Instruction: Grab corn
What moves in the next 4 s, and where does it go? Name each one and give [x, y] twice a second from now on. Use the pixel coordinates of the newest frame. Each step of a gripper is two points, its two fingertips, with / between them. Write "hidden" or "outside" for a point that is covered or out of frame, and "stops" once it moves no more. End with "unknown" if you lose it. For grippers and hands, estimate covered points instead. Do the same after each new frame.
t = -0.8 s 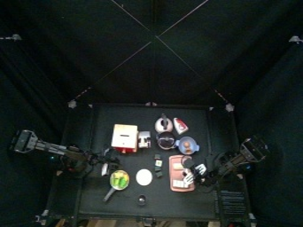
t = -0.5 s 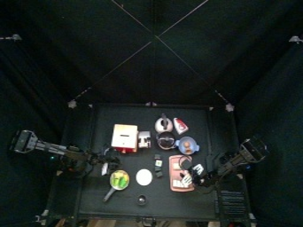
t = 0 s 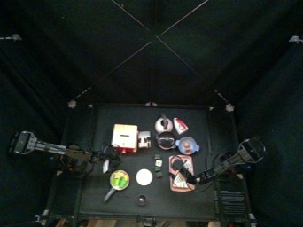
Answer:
robot's left gripper: [124, 160]/[123, 167] [125, 161]/[123, 170] [122, 173]/[119, 184] [118, 178]/[121, 187] [122, 176]/[127, 185] [123, 179]/[129, 188] stops
robot's right gripper: [168, 173]/[174, 164] [158, 172]/[163, 163] [157, 173]/[162, 164] [157, 174]/[162, 165] [161, 173]/[166, 164] stops

